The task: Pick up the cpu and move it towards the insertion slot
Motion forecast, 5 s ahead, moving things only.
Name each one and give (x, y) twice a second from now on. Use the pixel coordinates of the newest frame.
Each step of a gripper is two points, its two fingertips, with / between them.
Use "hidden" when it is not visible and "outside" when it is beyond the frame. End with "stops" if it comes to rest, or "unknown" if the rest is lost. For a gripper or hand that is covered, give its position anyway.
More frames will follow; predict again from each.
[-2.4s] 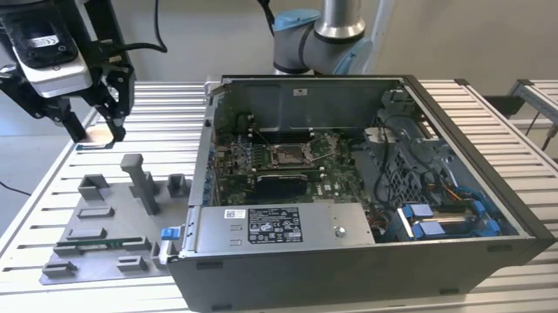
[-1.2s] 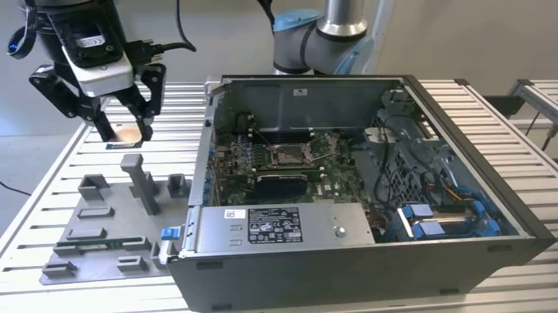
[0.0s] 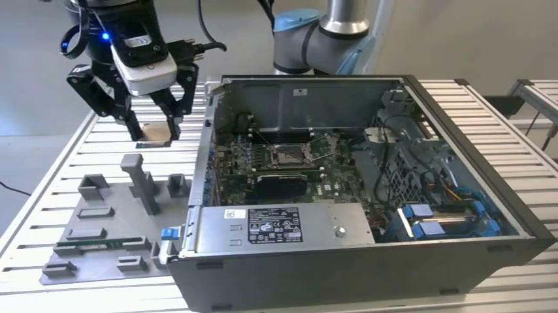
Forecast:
square silver CPU chip: (156, 134) (167, 134) (179, 133) (190, 133) (201, 132) (211, 132) (221, 132) (231, 131) (242, 131) (254, 130) (265, 130)
gripper: (160, 137)/(160, 137) (172, 137)/(172, 137) (183, 137)/(183, 137) (194, 137)/(194, 137) (205, 137)/(205, 137) (216, 137)/(216, 137) (226, 137)/(226, 137) (237, 137)/(237, 137) (247, 137)/(247, 137) (257, 137)/(257, 137) (268, 136)/(268, 136)

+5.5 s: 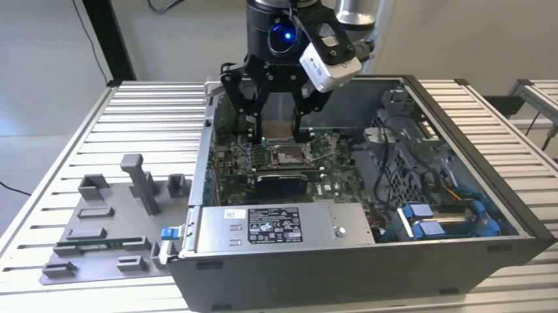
square silver CPU chip: (276, 130) (287, 130) (296, 129) (302, 129) (309, 129) (316, 129) (323, 129) (323, 128) (323, 128) (321, 125) (320, 122)
gripper: (278, 136)/(278, 136) (288, 136)/(288, 136) (298, 136)/(298, 136) (309, 136)/(309, 136) (317, 136)/(317, 136) (322, 136)/(322, 136) (323, 136)/(323, 136) (323, 136)/(323, 136) (322, 135)/(322, 135) (321, 132)/(321, 132) (321, 130)/(321, 130)

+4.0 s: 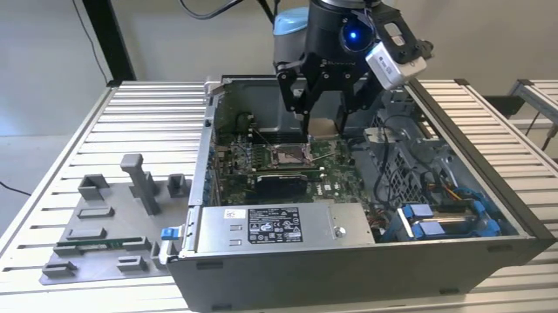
square silver CPU chip: (323, 128) (321, 125) (320, 122) (319, 119) (319, 117) (318, 115) (317, 113) (316, 111) (316, 110) (314, 106) (309, 99)
gripper: (322, 135)/(322, 135) (321, 132)/(321, 132) (321, 130)/(321, 130) (320, 127)/(320, 127) (319, 124)/(319, 124) (318, 123)/(318, 123) (318, 121)/(318, 121) (317, 119)/(317, 119) (316, 117)/(316, 117) (315, 112)/(315, 112) (312, 108)/(312, 108)

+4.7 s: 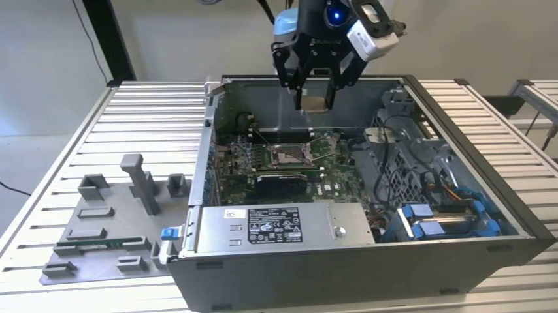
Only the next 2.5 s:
square silver CPU chip: (314, 104) (306, 96) (301, 90) (299, 88) (296, 85) (294, 82)
gripper: (314, 111)/(314, 111) (309, 106)/(309, 106) (301, 96)/(301, 96) (299, 91)/(299, 91) (297, 87)/(297, 87) (294, 86)/(294, 86)

